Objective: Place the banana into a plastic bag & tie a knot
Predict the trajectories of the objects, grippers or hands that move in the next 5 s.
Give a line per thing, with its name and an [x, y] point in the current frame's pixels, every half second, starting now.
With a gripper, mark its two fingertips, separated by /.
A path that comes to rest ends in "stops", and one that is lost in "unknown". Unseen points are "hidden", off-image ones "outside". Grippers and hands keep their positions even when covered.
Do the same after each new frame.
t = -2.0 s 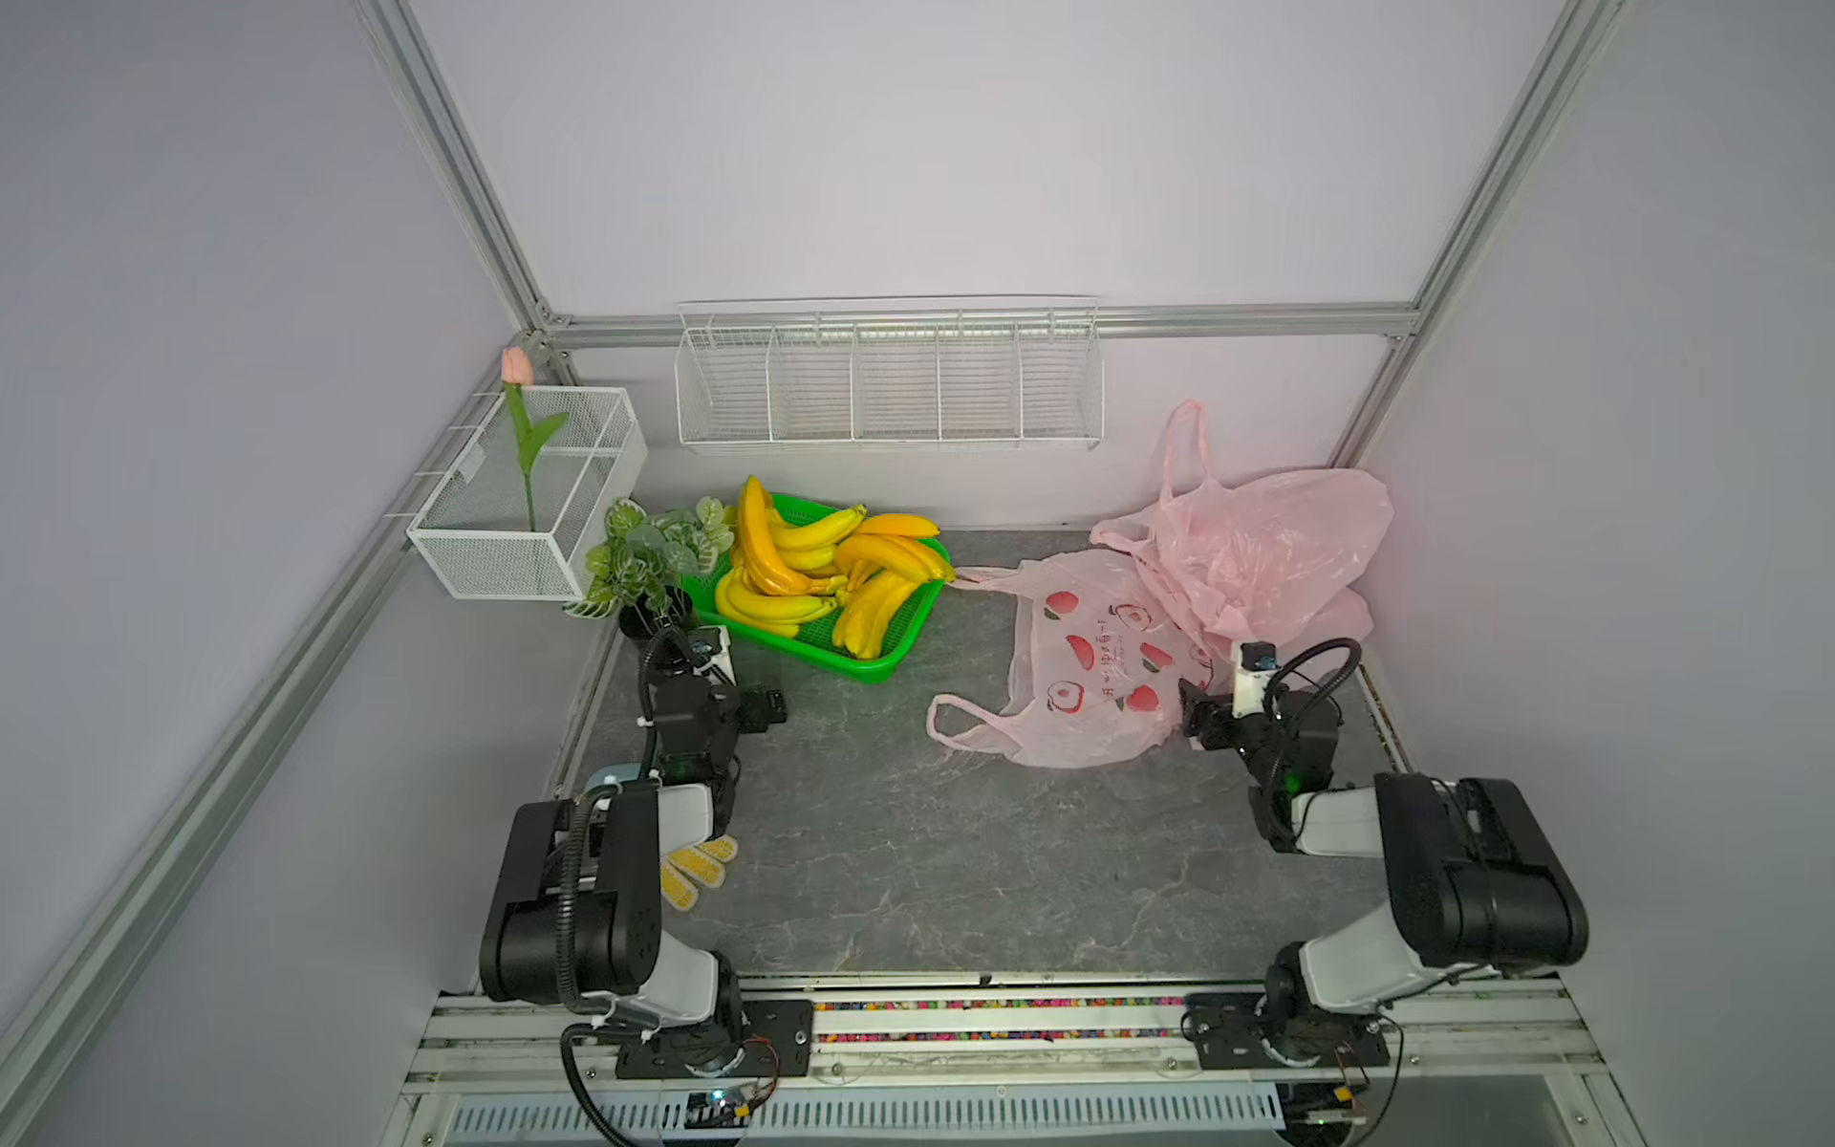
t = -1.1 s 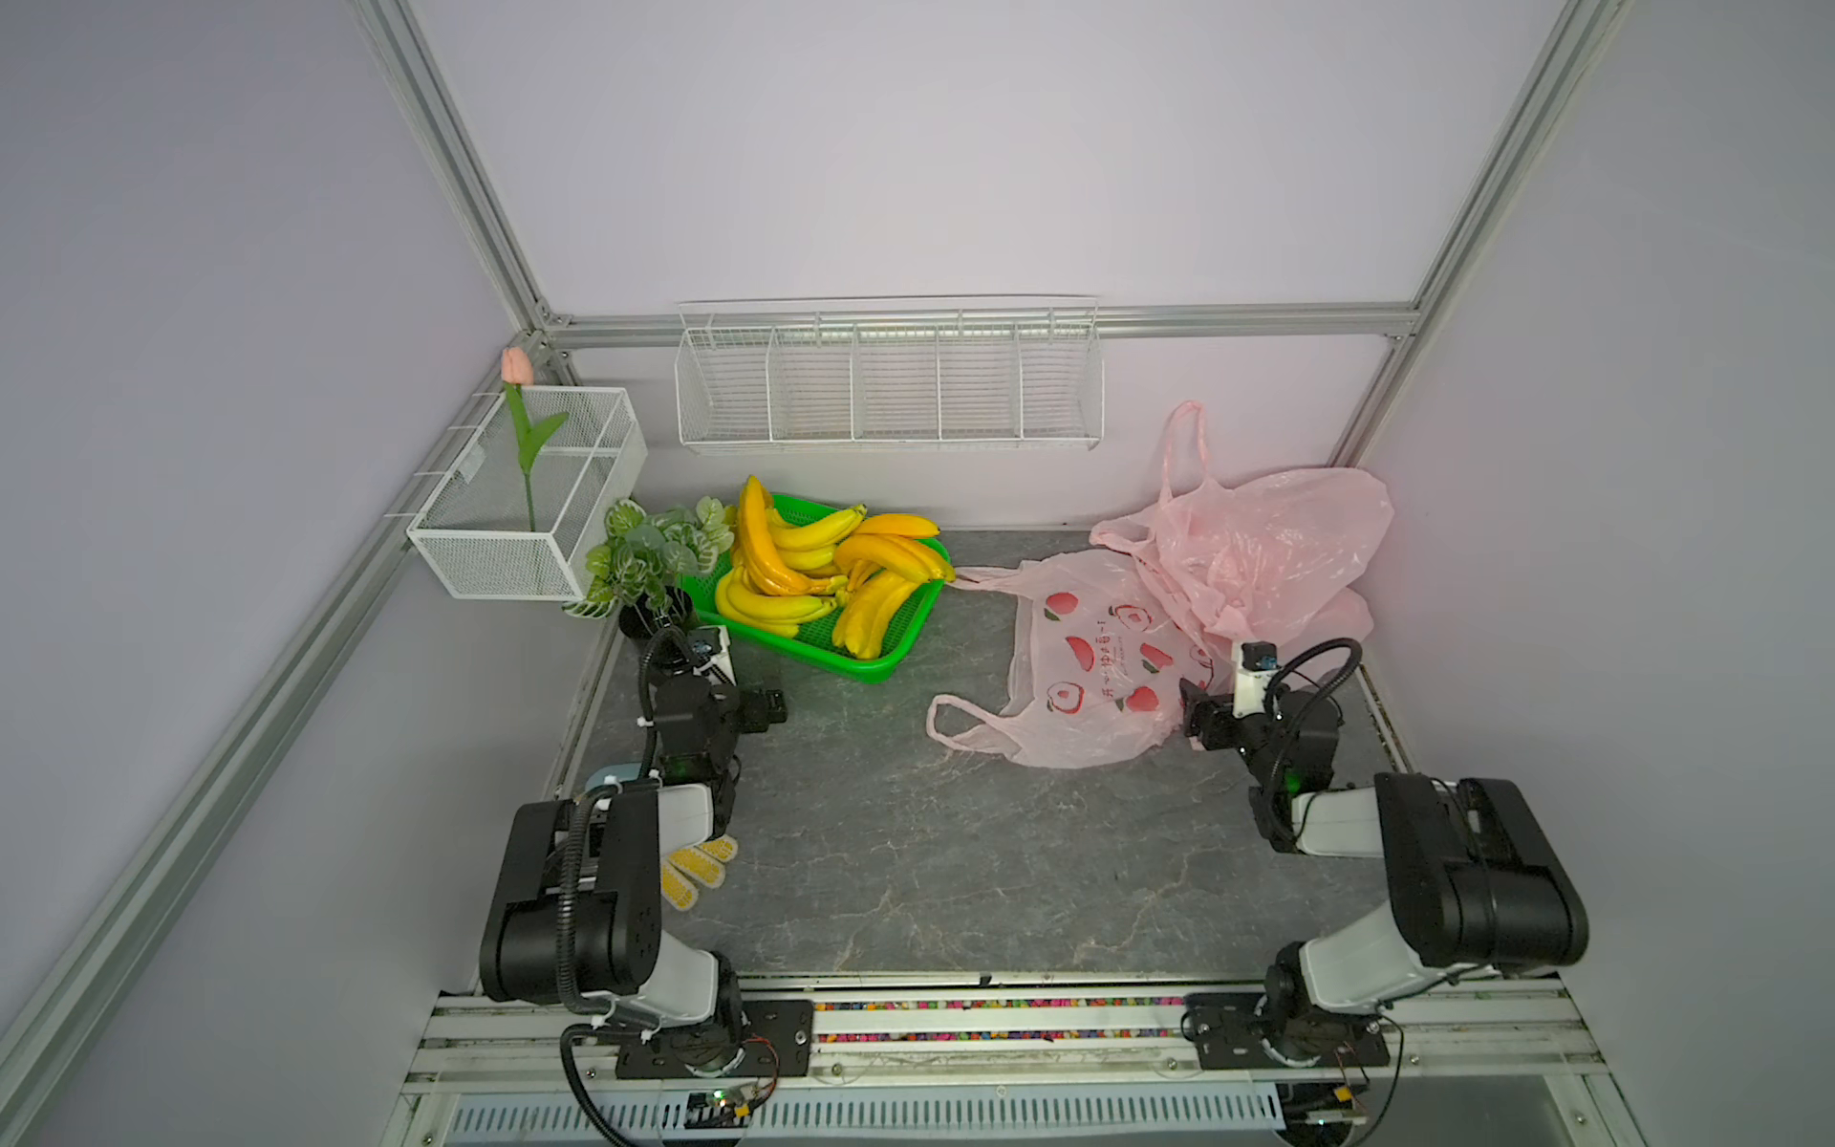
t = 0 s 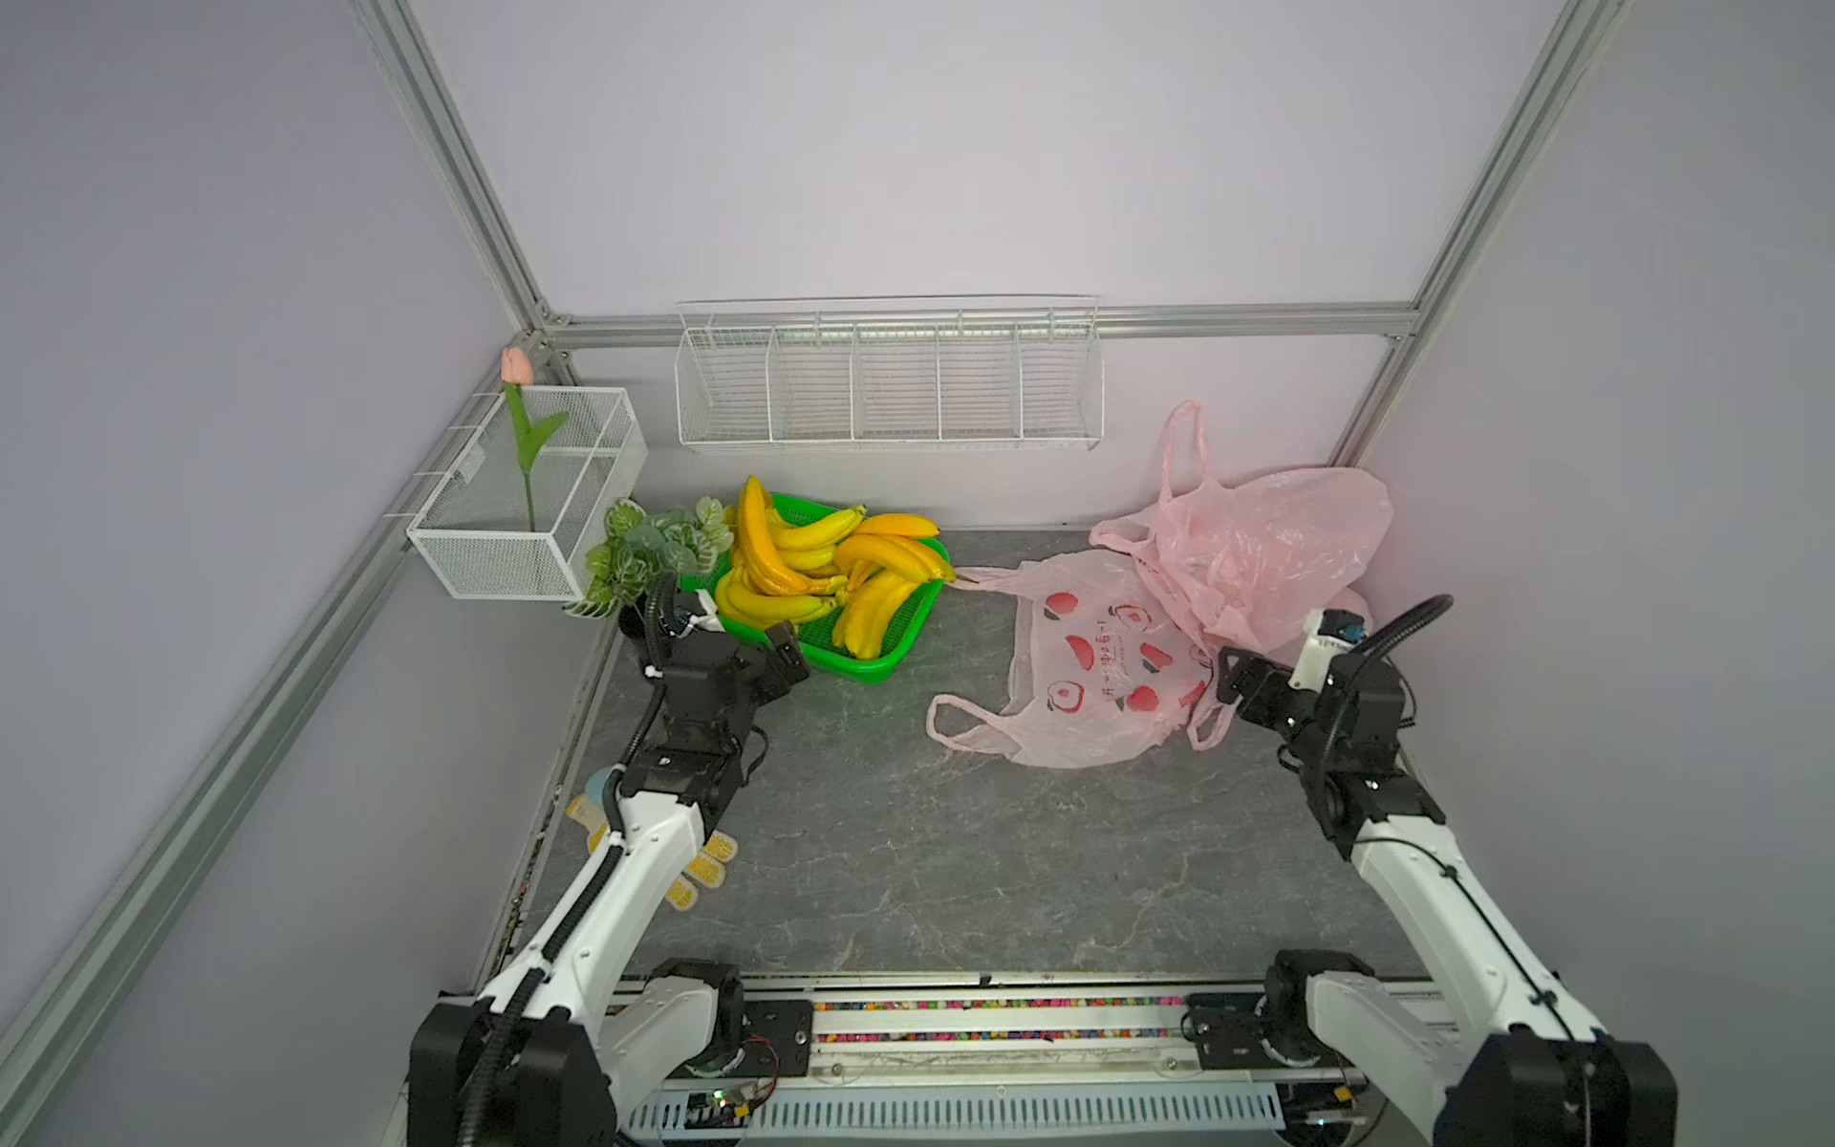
pink fruit-print plastic bag: [1090, 662] [1090, 662] [1121, 703] [1152, 743] [1158, 751] [1147, 747] [1135, 746] [1135, 755] [1133, 751] [1110, 731] [1069, 734]
left gripper: [700, 611]/[740, 617] [806, 639]/[837, 660] [890, 654]/[913, 679] [975, 668]/[988, 699] [1001, 678]/[1008, 707] [1010, 680]/[1014, 695] [1010, 652]/[1013, 661] [1009, 659]/[1012, 668] [1006, 654]/[1009, 662] [983, 622]/[989, 631] [966, 685]/[986, 711]
right gripper: [1282, 634]/[1322, 628] [1107, 645]/[1135, 628] [1128, 691]/[1154, 676] [1148, 736]/[1172, 724] [1157, 741]/[1171, 734] [1154, 731]/[1165, 725] [1150, 705]/[1159, 700] [1125, 702]/[1133, 696] [1112, 708]/[1121, 703] [1118, 671]/[1127, 665] [1081, 671]/[1090, 665]

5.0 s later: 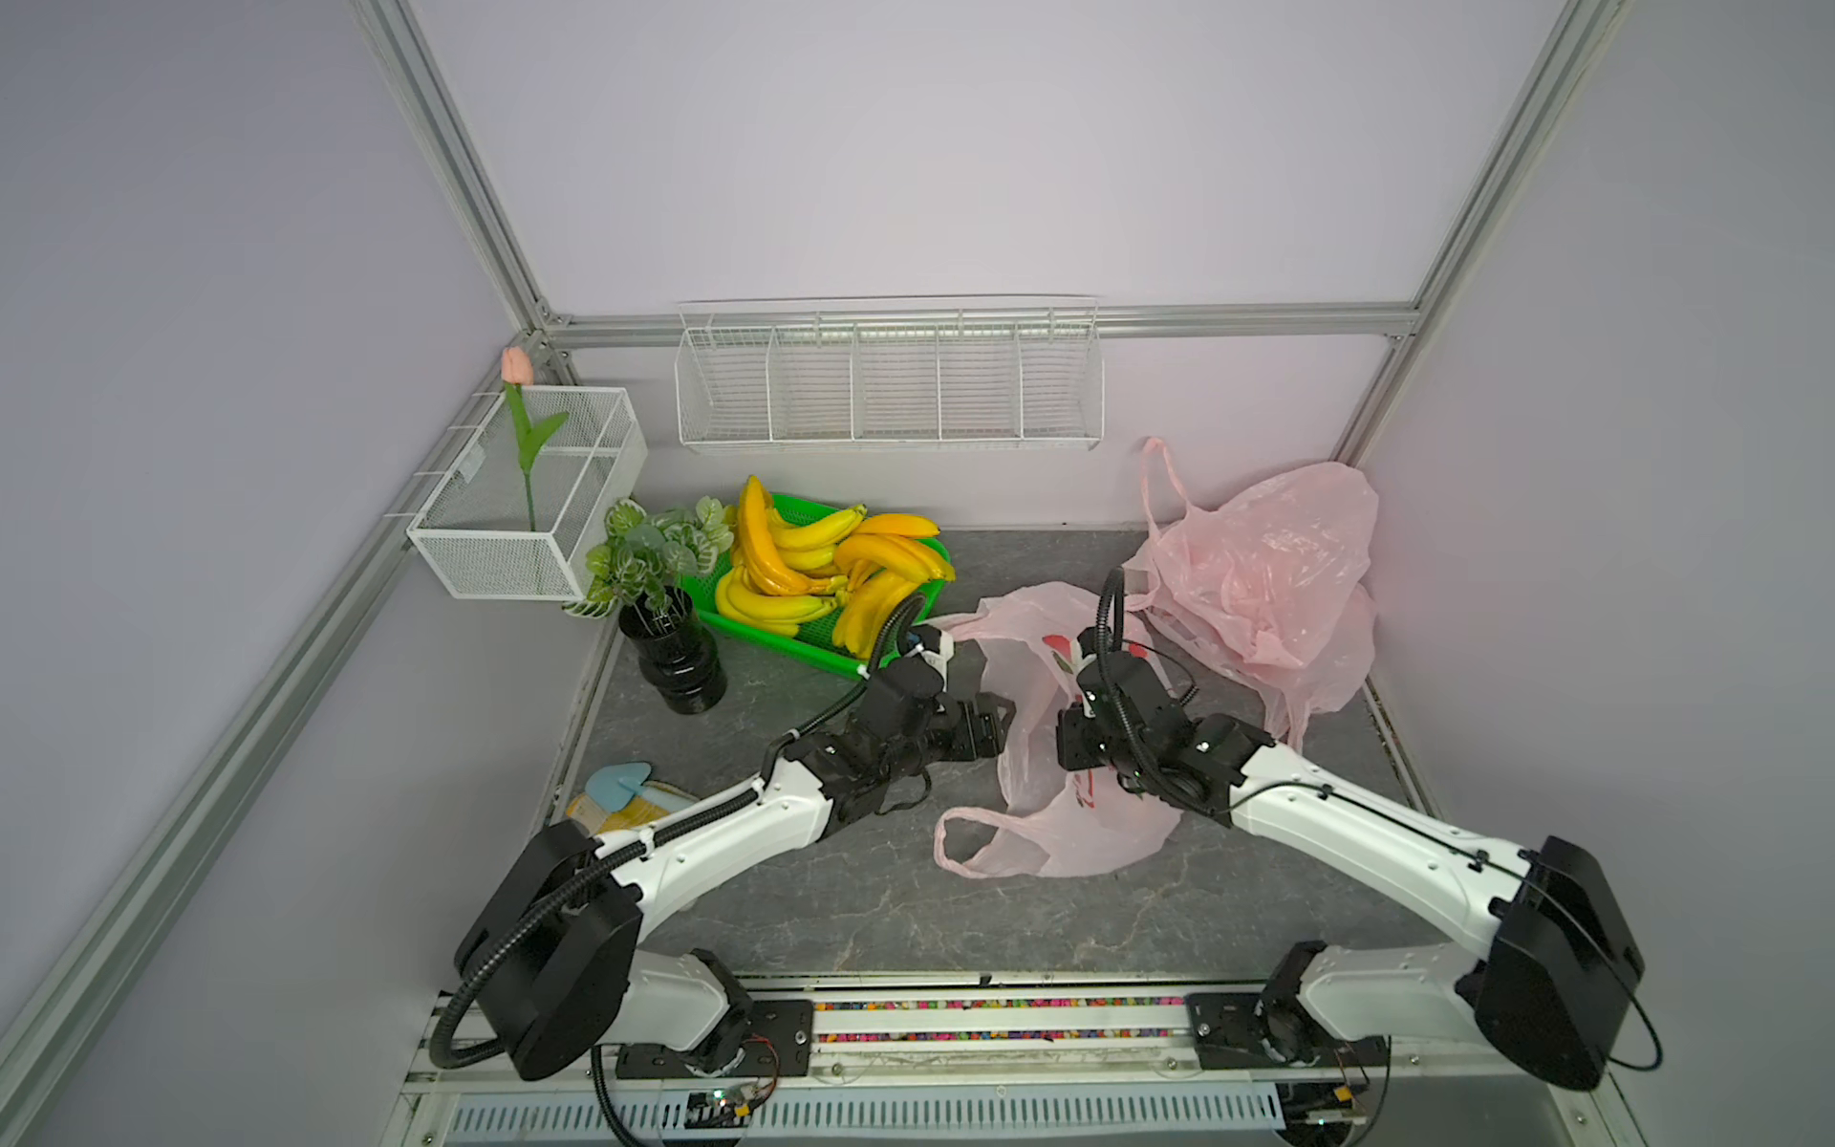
pink fruit-print plastic bag: [1069, 734] [1067, 752] [1069, 759] [1072, 755] [1095, 747] [1112, 746] [1123, 748] stops
left gripper: [966, 685]/[986, 711] [997, 716]/[1009, 741] [998, 724]/[1007, 755] [991, 716]/[999, 762] [975, 689]/[989, 738] [936, 643]/[961, 687] [850, 597]/[890, 615] [788, 563]/[830, 569] [754, 543]/[793, 543] stops
right gripper: [1081, 671]/[1090, 665] [1094, 671]/[1102, 665] [1102, 678]/[1111, 672] [1115, 680]/[1124, 674] [1171, 668]/[1180, 662] [1170, 661]/[1179, 655] [1165, 666]/[1173, 661] [1159, 676]/[1168, 671] stops

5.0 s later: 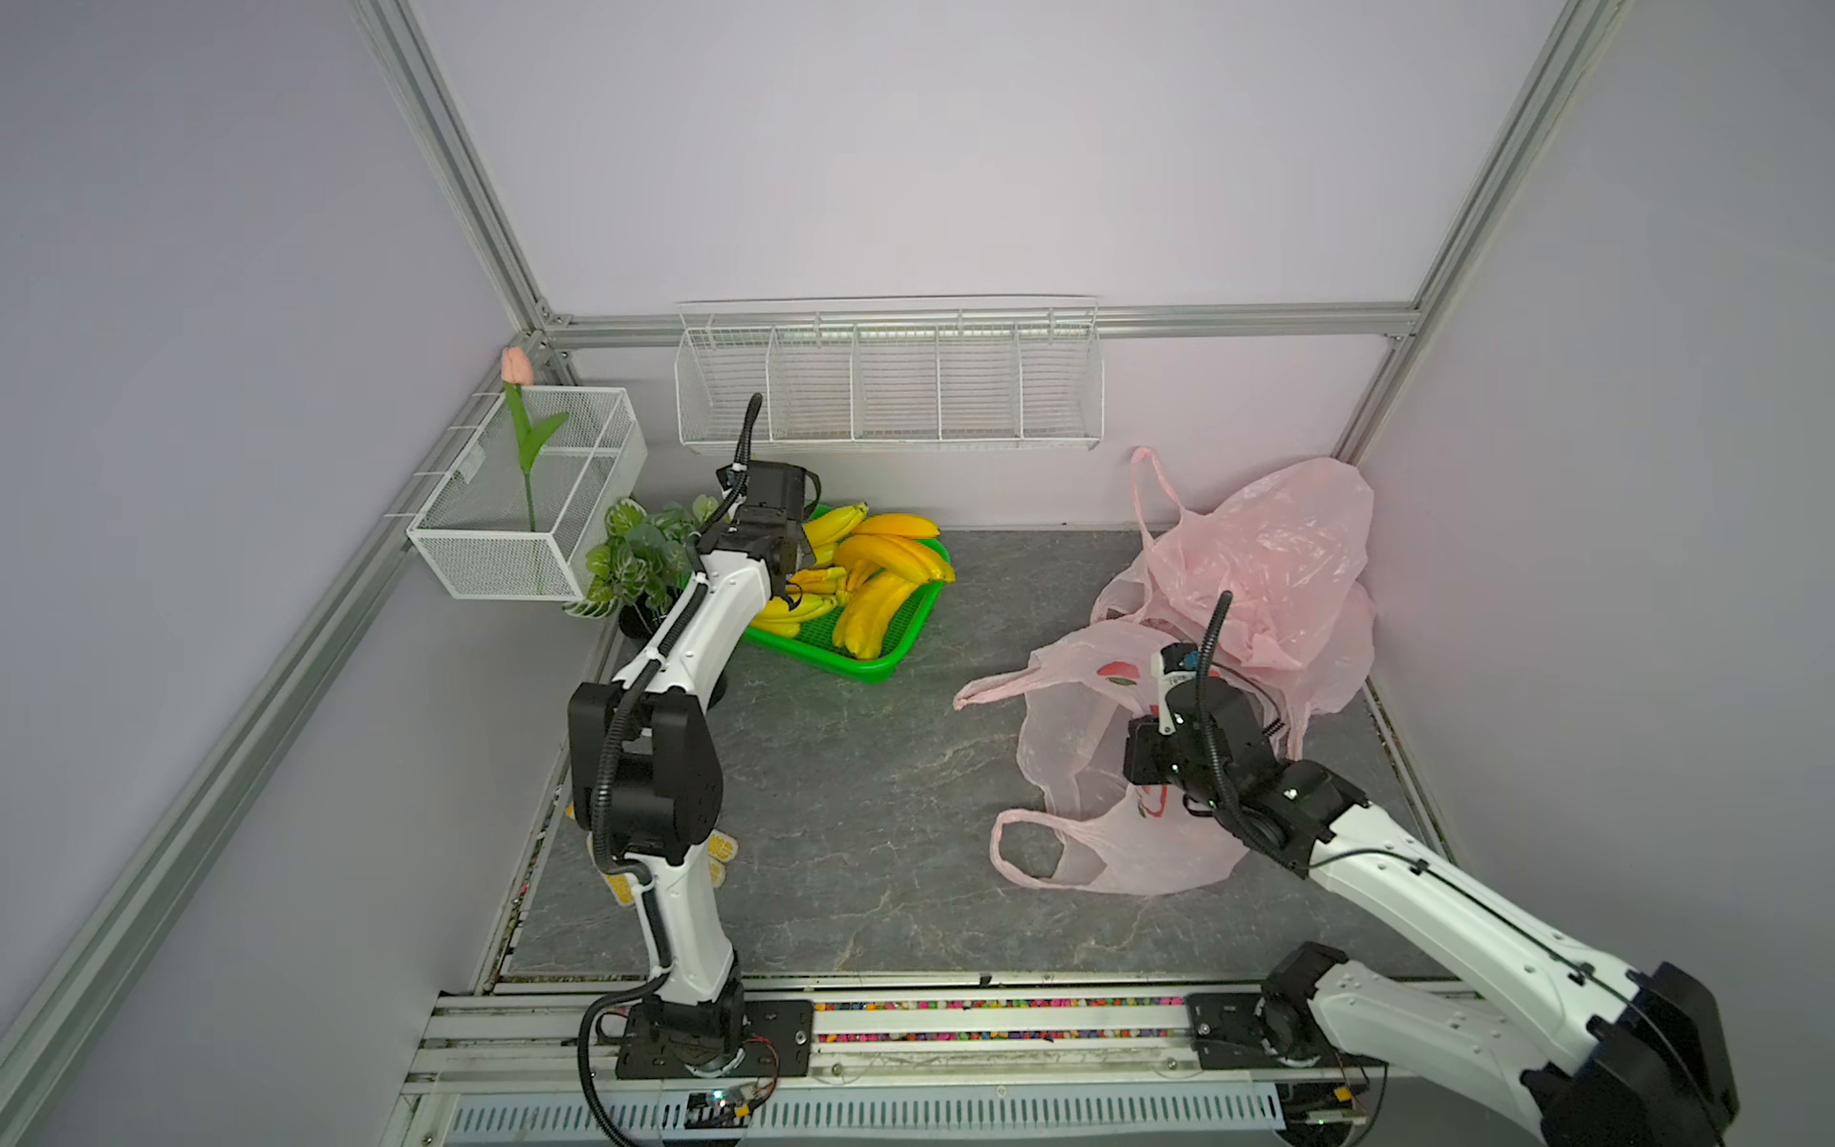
slim yellow banana bunch: [768, 542] [800, 556] [837, 614] [920, 686] [983, 737] [1009, 771] [1038, 751] [1061, 717] [1048, 732] stops
left gripper: [757, 533]/[783, 533] [783, 548]/[809, 553] [820, 605]/[846, 614] [898, 676]/[922, 690] [959, 720]/[979, 740] [992, 748]/[1009, 768] [1026, 723]/[1044, 743] [1047, 682]/[1064, 705] [1044, 680]/[1066, 716] [966, 622]/[997, 652] [917, 546]/[954, 565]
right gripper: [1155, 682]/[1164, 677] [1155, 682]/[1164, 677] [1155, 677]/[1164, 671] [1145, 666]/[1154, 661] [1136, 659]/[1144, 653] [1130, 657]/[1138, 651] [1098, 682]/[1107, 677] [1090, 694]/[1098, 688] [1120, 689]/[1129, 683] stops

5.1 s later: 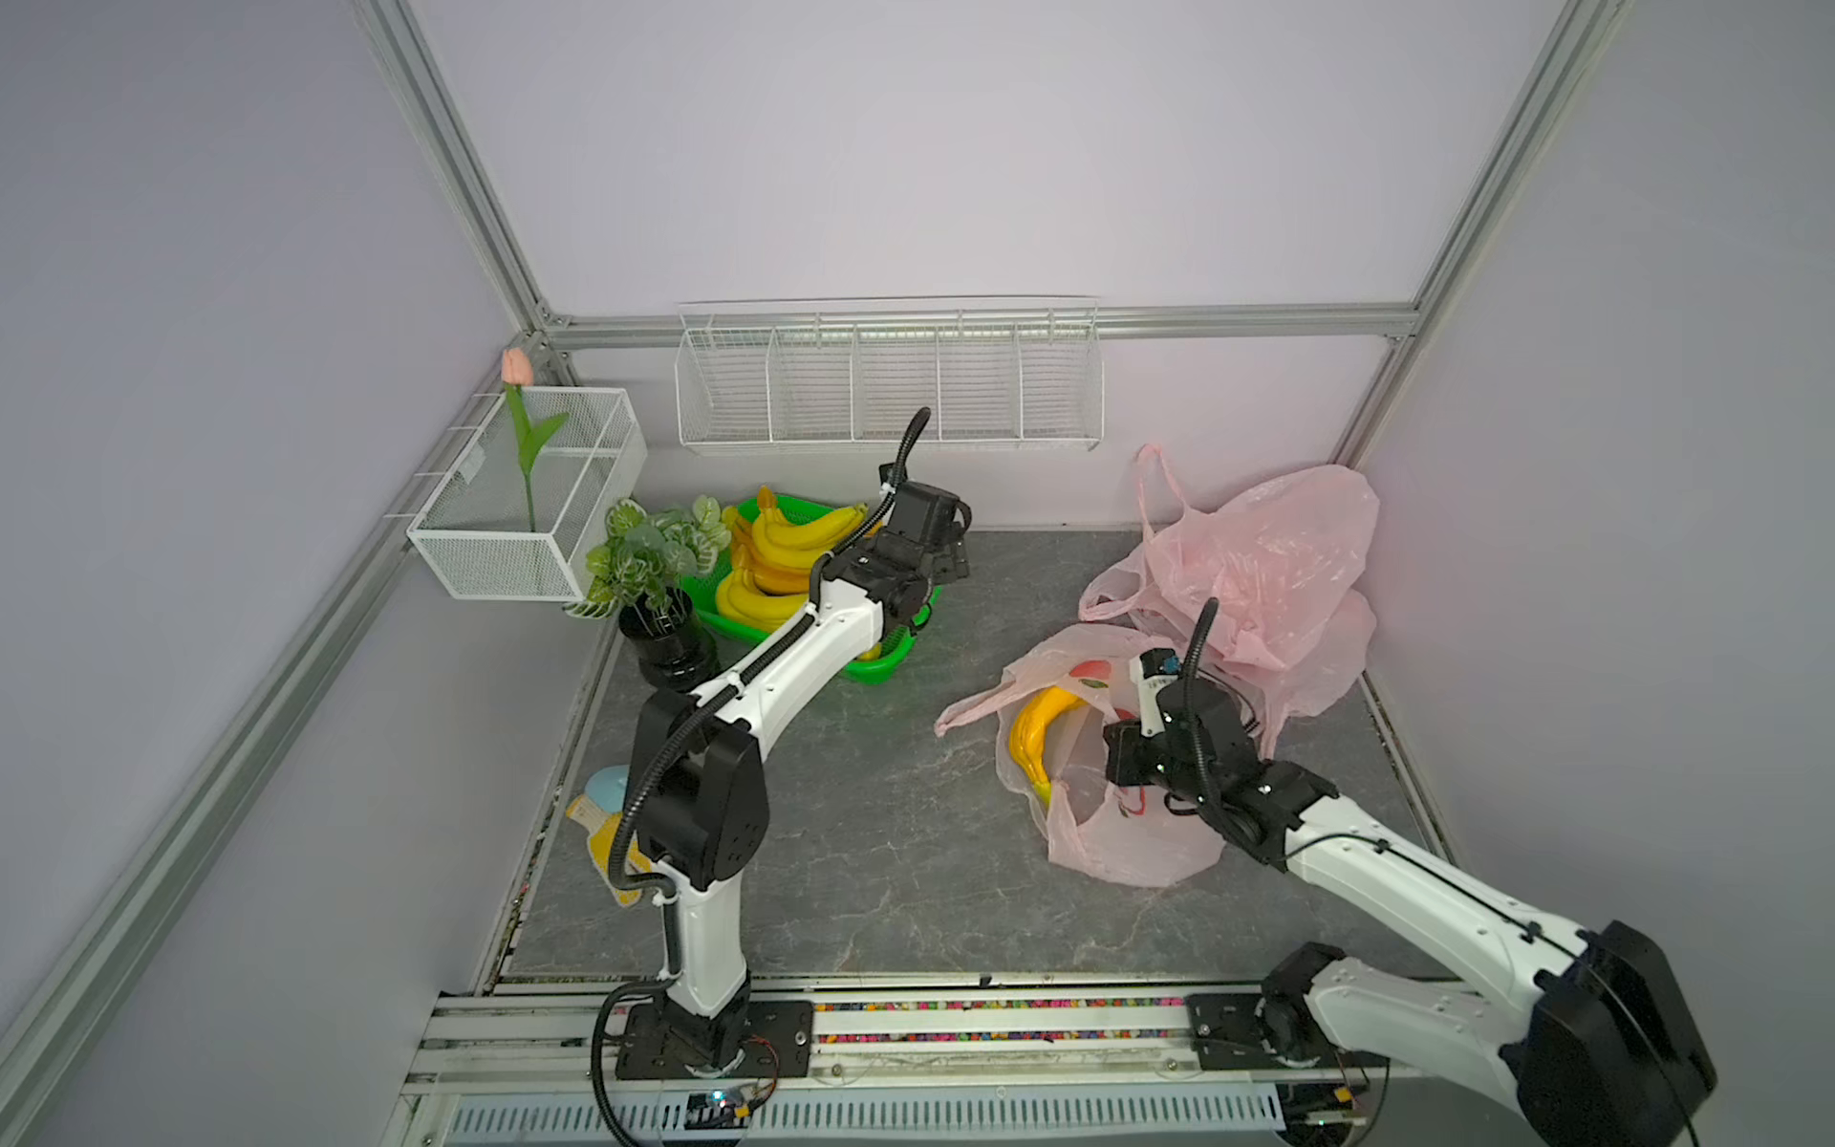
wide yellow banana bunch: [895, 551] [895, 551] [895, 551] [895, 551] [895, 551] [892, 553] [890, 557] [900, 563] [926, 602] [991, 704] [1050, 776]
left gripper: [912, 536]/[949, 553] [901, 541]/[940, 560] [891, 539]/[927, 562] [889, 540]/[920, 562] [888, 542]/[913, 561] [883, 544]/[909, 561] [878, 548]/[904, 566] [885, 558]/[911, 575] [906, 603]/[935, 618] [974, 712]/[1001, 731] [1033, 779]/[1051, 803]

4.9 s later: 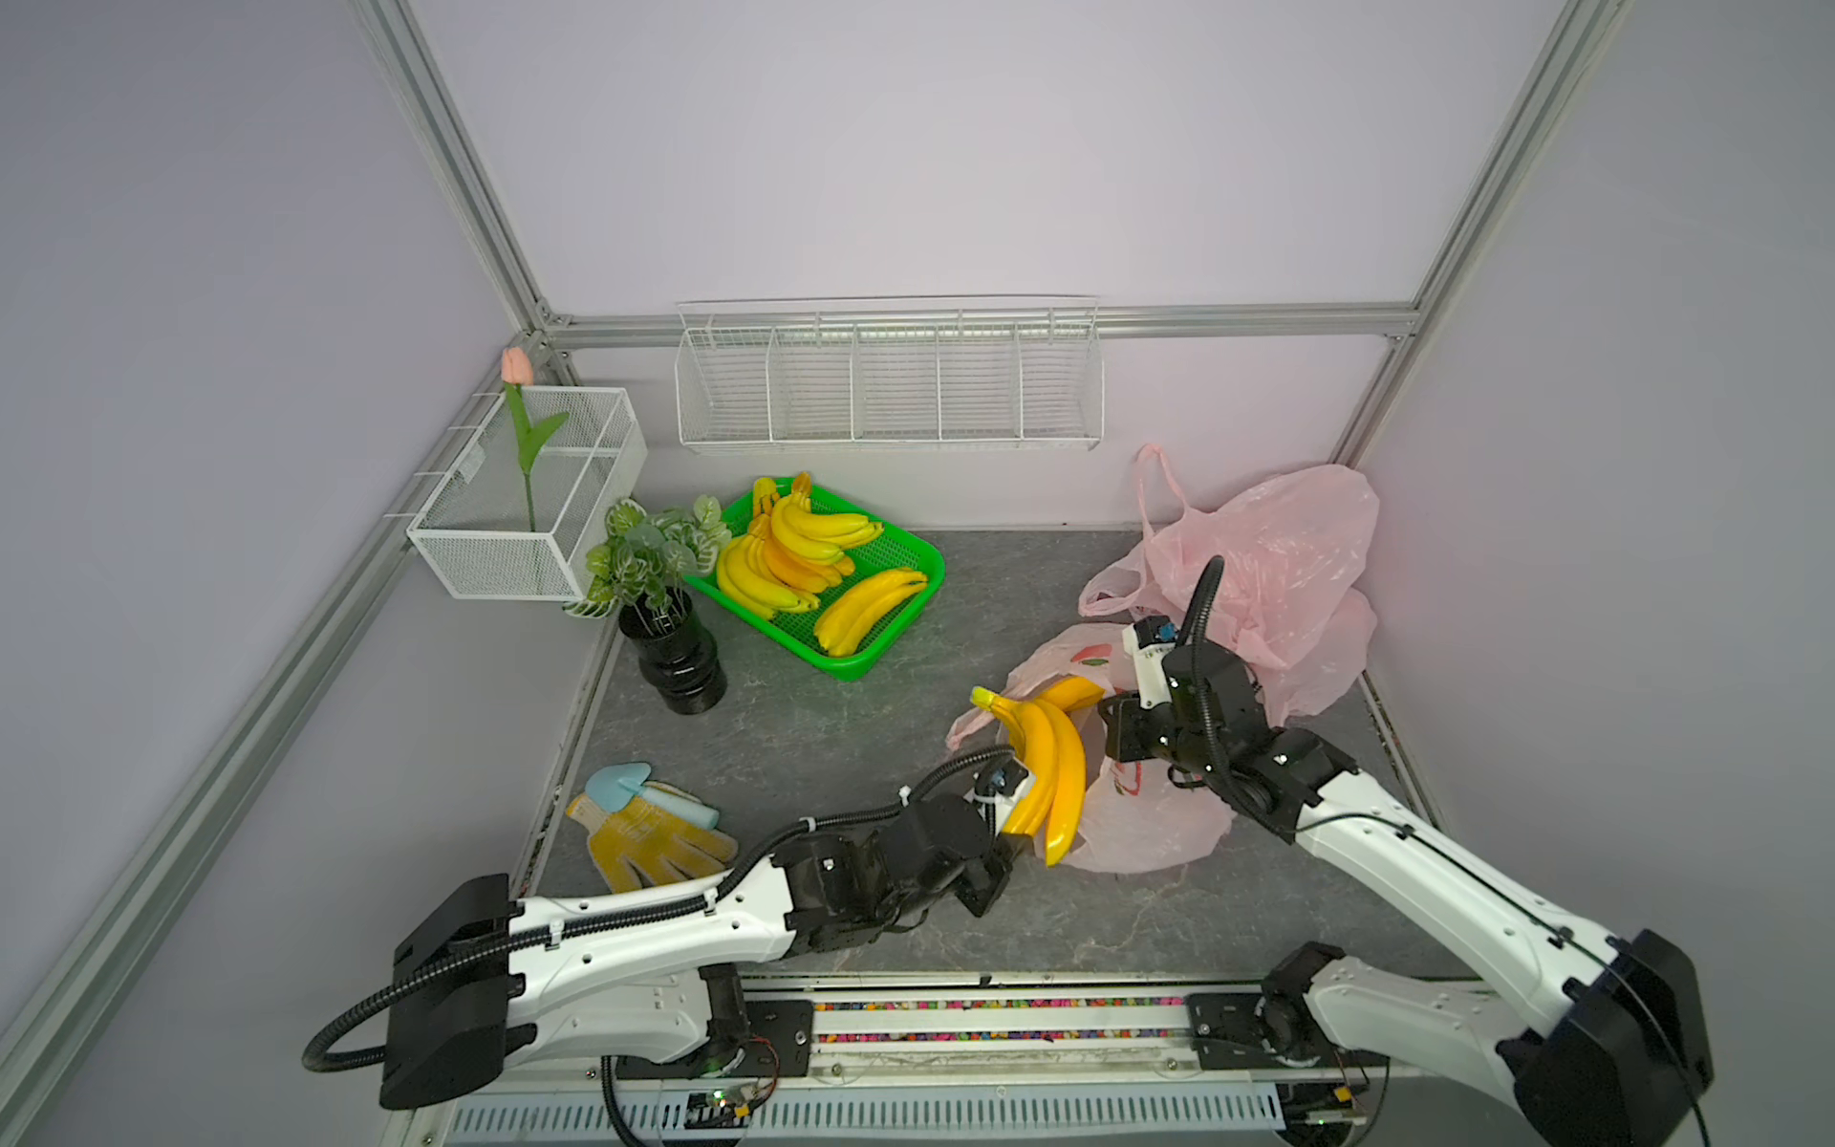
pink fruit-print plastic bag: [1115, 748] [1106, 739] [1094, 736] [1083, 733] [1078, 724] [1072, 717] [1069, 714] [1067, 714] [1058, 721] [1048, 729] [1041, 737]
slim yellow banana bunch: [1055, 723] [1041, 717] [1026, 711] [1012, 705] [1014, 701] [1015, 700] [1015, 700] [1015, 700] [1009, 728] [1005, 756] [1015, 772]
wide yellow banana bunch: [1044, 768] [1057, 774] [1054, 751] [1053, 730] [1062, 717] [1068, 713] [1069, 716] [1069, 720] [1052, 712] [1035, 706] [1033, 712]
left gripper: [1026, 774]/[1047, 797] [1040, 772]/[1058, 797] [1039, 745]/[1058, 769] [1039, 721]/[1060, 744] [1050, 706]/[1076, 735] [1031, 687]/[1058, 724] [1003, 679]/[1024, 714] [990, 682]/[1002, 709] [964, 666]/[972, 683] [941, 651]/[947, 660] [945, 652]/[951, 661]
right gripper: [1124, 665]/[1133, 660] [1111, 662]/[1119, 656] [1103, 667]/[1111, 661] [1096, 671]/[1105, 665] [1105, 671]/[1114, 665] [1117, 668]/[1126, 662] [1125, 667]/[1134, 661] [1127, 671]/[1135, 665] [1111, 650]/[1122, 644] [1091, 642]/[1107, 633] [1061, 735]/[1087, 704]

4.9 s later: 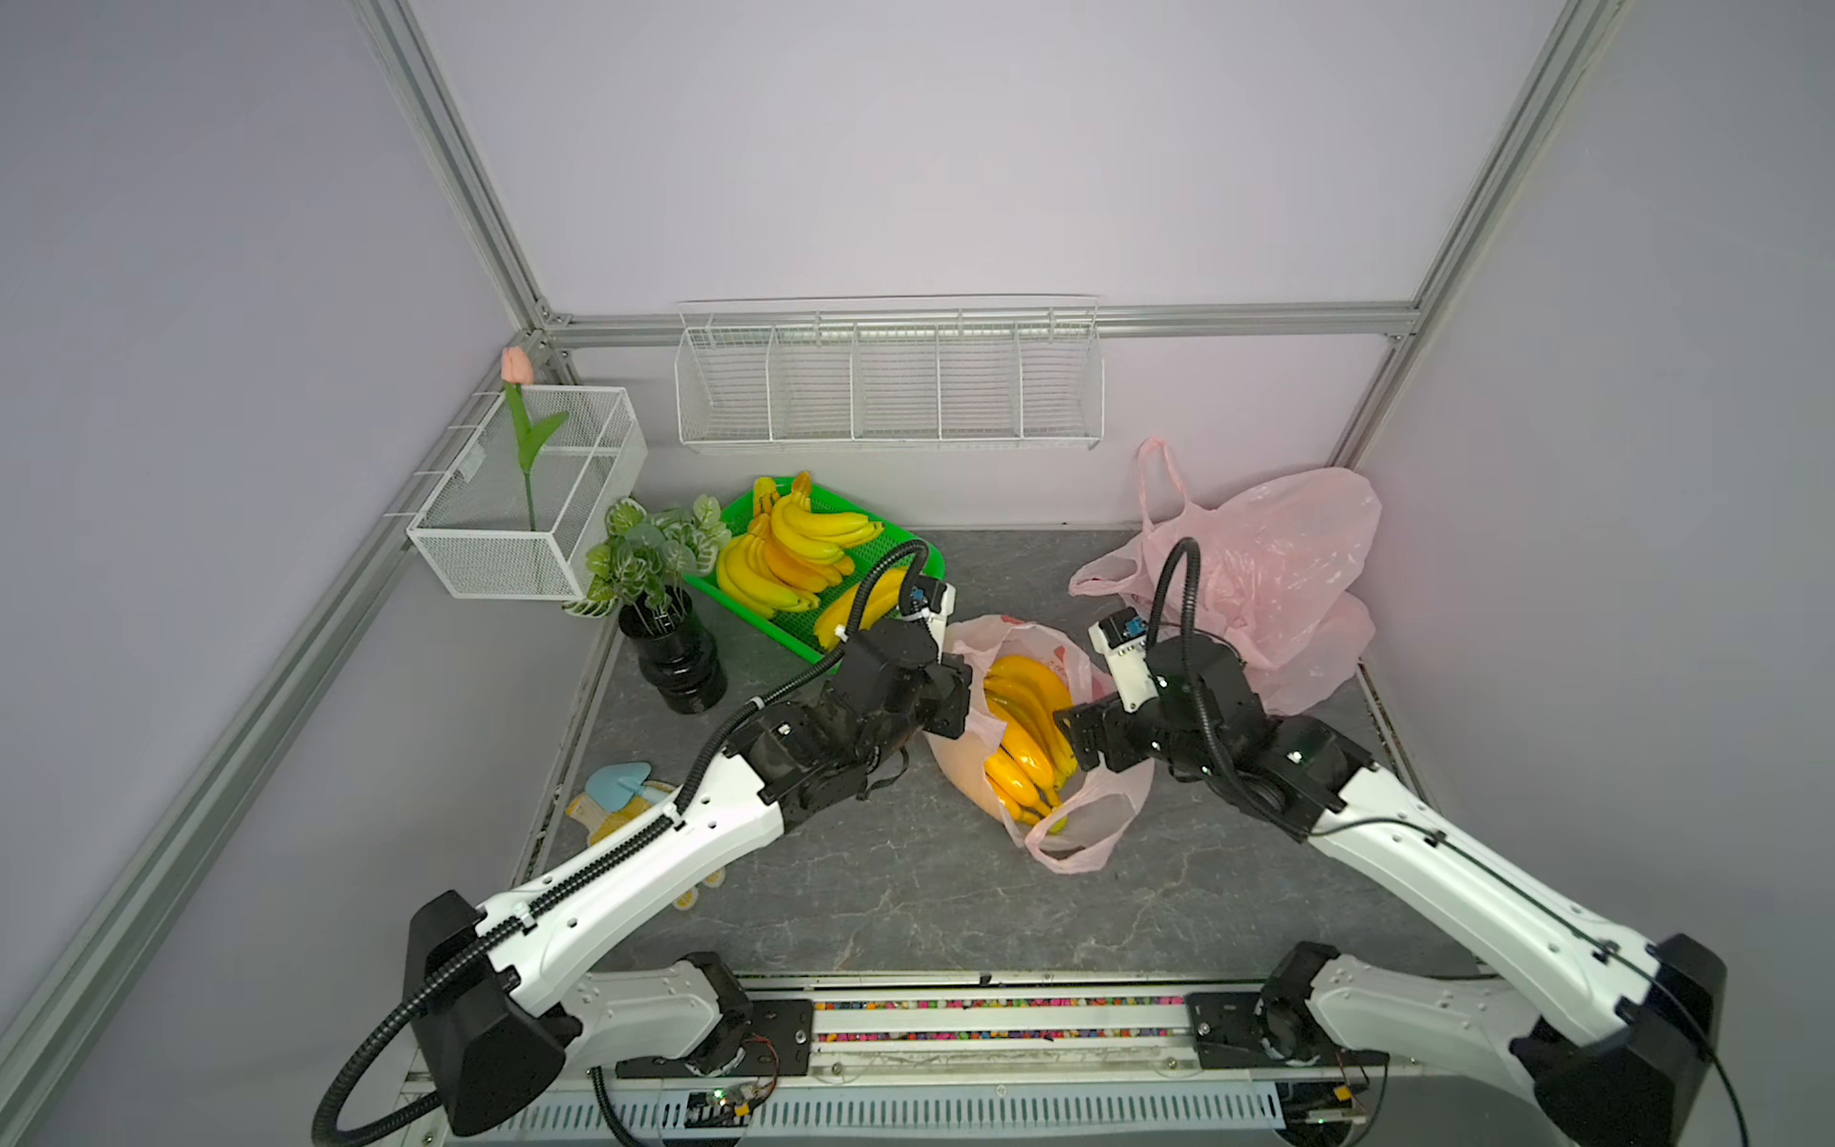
pink fruit-print plastic bag: [1041, 737] [1044, 734] [1041, 746] [1041, 743] [1032, 687] [1032, 665] [1039, 696] [1044, 724] stops
slim yellow banana bunch: [1015, 771] [1015, 777] [998, 791] [1001, 800] [1025, 729] [1034, 706] [1034, 733] [1029, 754] stops
left gripper: [946, 651]/[952, 660] [938, 662]/[943, 671] [932, 671]/[938, 680] [917, 660]/[923, 668] [893, 581]/[899, 590] [902, 563]/[908, 572] [906, 618]/[912, 627] [908, 663]/[913, 672] stops
right gripper: [1064, 717]/[1092, 685] [1041, 855]/[1055, 823] [1021, 855]/[1029, 840] [1092, 809]/[1098, 800] [1184, 651]/[1189, 643] [1182, 610]/[1188, 601] [1162, 659]/[1175, 640] [1119, 715]/[1153, 677] [1011, 736]/[1048, 687] [919, 742]/[942, 693] [912, 731]/[926, 688]

